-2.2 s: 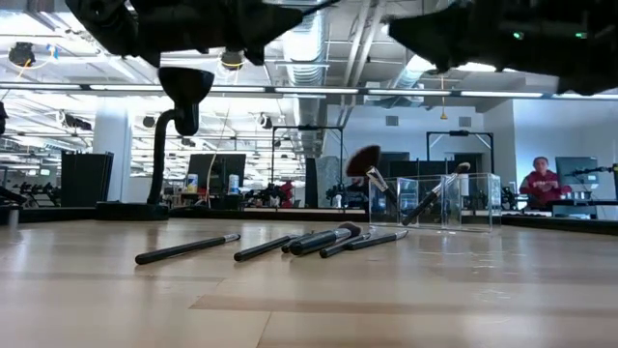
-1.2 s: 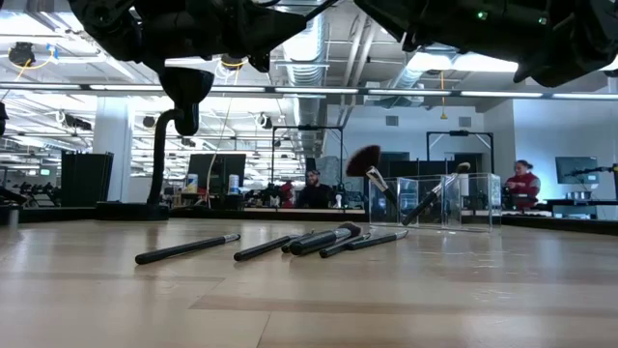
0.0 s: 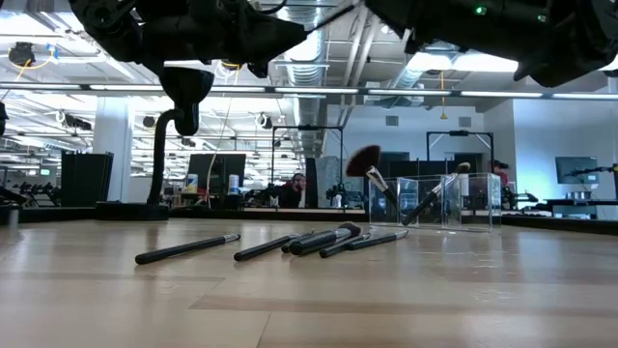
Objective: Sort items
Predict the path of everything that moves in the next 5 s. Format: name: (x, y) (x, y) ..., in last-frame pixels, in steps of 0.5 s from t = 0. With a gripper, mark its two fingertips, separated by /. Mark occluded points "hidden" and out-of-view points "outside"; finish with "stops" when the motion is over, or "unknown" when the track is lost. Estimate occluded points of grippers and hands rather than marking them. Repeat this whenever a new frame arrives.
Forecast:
slim black brush with pale tip: (325, 21) (391, 77) (469, 138) (481, 181) (473, 194) stops
slim black brush with pale tip: (378, 240) (378, 240) (378, 240) (378, 240) (378, 240) (378, 240) (378, 240) (377, 238) (375, 229) (365, 201) (355, 172)
slim black brush with small tip: (346, 245) (346, 245) (346, 245) (346, 245) (346, 245) (346, 245) (346, 245) (345, 245) (342, 244) (331, 243) (320, 242)
thin black brush: (268, 246) (268, 246) (268, 246) (268, 246) (268, 246) (268, 246) (268, 246) (268, 246) (264, 246) (244, 245) (223, 243)
thick black powder brush: (325, 239) (325, 239) (325, 239) (325, 239) (325, 239) (325, 239) (325, 239) (325, 239) (322, 238) (304, 237) (286, 235)
robot's left gripper: (307, 36)/(305, 32) (308, 49)/(305, 39) (308, 49)/(305, 40) (308, 49)/(305, 40) (308, 50)/(305, 41) (280, 111)/(274, 99) (275, 127)/(275, 123) (276, 127)/(277, 123) (276, 129)/(278, 124) (276, 130)/(278, 126) (288, 86)/(286, 77)
robot's right gripper: outside (396, 49)/(397, 49) (472, 118)/(473, 119) (476, 156)/(479, 158) (459, 157)/(467, 159) (411, 95)/(415, 105) (418, 177)/(407, 177) (402, 229)/(392, 225) (398, 247)/(388, 245) (390, 250)/(390, 250) (363, 180)/(362, 180)

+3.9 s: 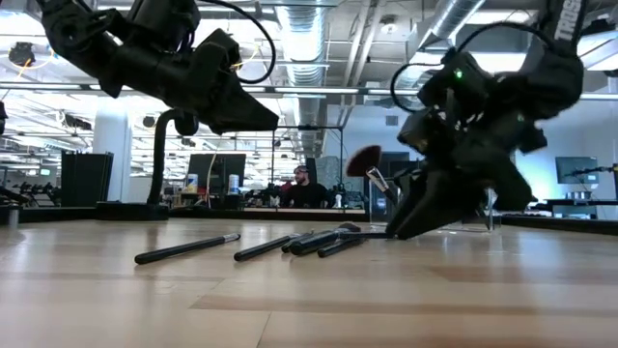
slim black brush with pale tip: (377, 235) (367, 206) (357, 178) (345, 157) (331, 148) (318, 141) (316, 129) (310, 71) (303, 14) (308, 10) (309, 3)
slim black brush with small tip: (344, 245) (333, 243) (322, 242) (316, 242) stops
long thin black brush: (187, 248) (182, 248) (177, 248) stops
thin black brush: (268, 246) (248, 245) (228, 244) (215, 243) stops
thick black powder brush: (325, 239) (308, 237) (290, 236) (279, 235) stops
robot's left gripper: (276, 128)/(278, 123) (275, 130)/(277, 126) (287, 93)/(285, 83) (287, 125)/(285, 120) (288, 145)/(288, 142) (287, 146)/(287, 145) (287, 146)/(287, 145) (295, 122)/(295, 121) (312, 13)/(311, 12) (313, 18)/(313, 17) (313, 4)/(312, 3)
robot's right gripper: (401, 238)/(390, 237) (391, 252)/(388, 251) (374, 197)/(373, 196) (341, 140)/(341, 140) (340, 144)/(339, 144) (337, 142)/(337, 142) (331, 136)/(330, 135) (370, 79)/(370, 72) (450, 71)/(454, 70) (394, 24)/(394, 30) outside/(363, 6)

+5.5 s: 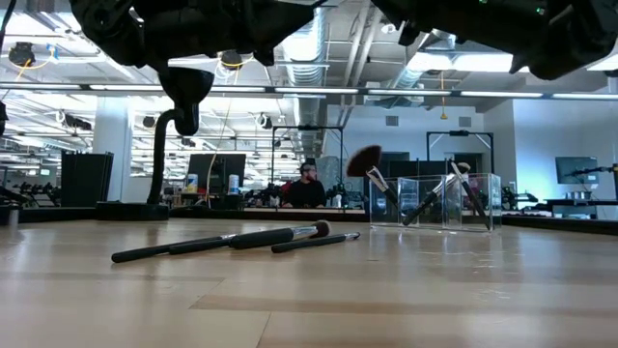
slim black brush with pale tip: (470, 195) (470, 195) (470, 195) (470, 195) (470, 195) (468, 195) (458, 195) (449, 195) stops
slim black brush with pale tip: (311, 9) (317, 10) (323, 8) (353, 78) (406, 120) (433, 161) (425, 185) (417, 187) stops
clear acrylic organizer: (435, 202) (435, 202) (435, 202) (435, 202) (435, 202) (433, 202) (425, 202) (418, 202) stops
robot's left gripper: (313, 14)/(313, 12) (314, 19)/(313, 17) (314, 20)/(313, 16) (316, 29)/(313, 21) (316, 29)/(313, 22) (316, 29)/(313, 22) (316, 29)/(313, 22) (316, 30)/(313, 23) (297, 101)/(293, 92) (294, 108)/(293, 104) (294, 116)/(295, 113)
robot's right gripper: outside outside outside (364, 51)/(364, 52) (427, 86)/(427, 86) (438, 127)/(438, 128) (427, 160)/(429, 161) (422, 153)/(427, 156) (410, 111)/(415, 118) (379, 80)/(374, 90) (349, 156)/(339, 159)

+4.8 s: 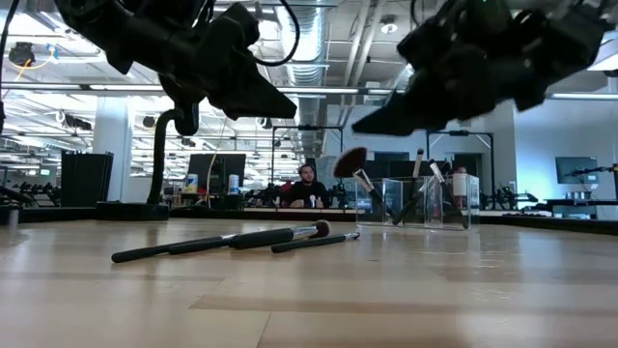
slim black brush with small tip: (316, 242) (316, 242) (316, 242) (315, 241) (315, 240) (308, 226) (300, 211) (294, 199) (294, 196) (288, 128) (289, 73)
long thin black brush: (174, 247) (174, 247) (174, 247) (174, 247) (174, 247) (161, 246) (148, 245) (137, 244) stops
thin black brush: (215, 243) (215, 243) (215, 243) (215, 243) (215, 243) (208, 242) (201, 241) (195, 241) stops
robot's left gripper: (294, 115)/(295, 111) (294, 117)/(294, 114) (248, 172)/(247, 171) (250, 172)/(250, 171) (258, 148)/(256, 141) (275, 179)/(269, 169) (285, 209)/(282, 202) (285, 208)/(284, 205) (287, 207)/(287, 206) (301, 133)/(301, 133) (294, 69)/(294, 68)
robot's right gripper: (360, 125)/(353, 129) (318, 192)/(306, 196) (334, 226)/(322, 228) (348, 253)/(335, 250) (335, 240)/(333, 239) (303, 207)/(302, 207) (296, 204)/(296, 203) (292, 198)/(291, 198) (285, 164)/(284, 163) (377, 47)/(376, 48) (354, 55)/(352, 57)

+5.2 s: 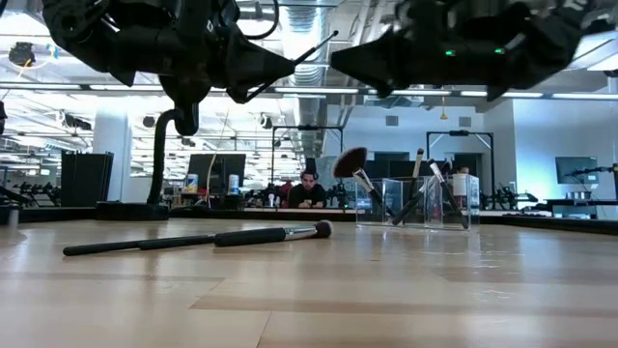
slim black brush with small tip: (292, 66) (292, 64) (290, 76) (289, 89) (353, 114) (413, 128) (398, 153) (390, 186) stops
robot's left gripper: (294, 69)/(294, 68) (294, 69)/(294, 67) (294, 70)/(294, 68) (295, 75)/(294, 71) (294, 81)/(293, 75) (294, 81)/(293, 75) (294, 81)/(293, 75) (294, 81)/(292, 75) (280, 102)/(277, 95) (216, 174)/(213, 167) (218, 158)/(218, 153)
robot's right gripper: (331, 58)/(330, 61) (309, 42)/(307, 46) (308, 41)/(308, 42) (308, 62)/(307, 63) (356, 92)/(356, 93) (416, 104)/(416, 104) (394, 136)/(395, 136) (385, 166)/(387, 166) (382, 115)/(385, 116) (380, 74)/(382, 76) (362, 37)/(364, 39)

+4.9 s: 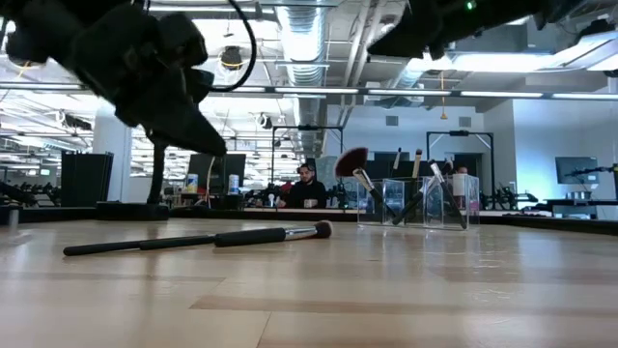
long thin black brush: (137, 244) (137, 243) (143, 231) (172, 193) (201, 155) (219, 132) (220, 130) (221, 129) (221, 128) (222, 127) (311, 155)
robot's left gripper: (224, 154)/(222, 149) (195, 225)/(196, 224) (198, 245)/(201, 246) (213, 233)/(213, 234) (240, 181)/(240, 181) (254, 114)/(255, 114) (249, 126)/(249, 126) (252, 121)/(252, 121) stops
robot's right gripper: (367, 52)/(369, 54) (359, 13)/(361, 14) outside outside outside/(354, 2) (305, 85)/(304, 88) (286, 118)/(284, 122) (263, 118)/(261, 120) (262, 120)/(261, 120) (262, 122)/(262, 122) (309, 151)/(309, 151)

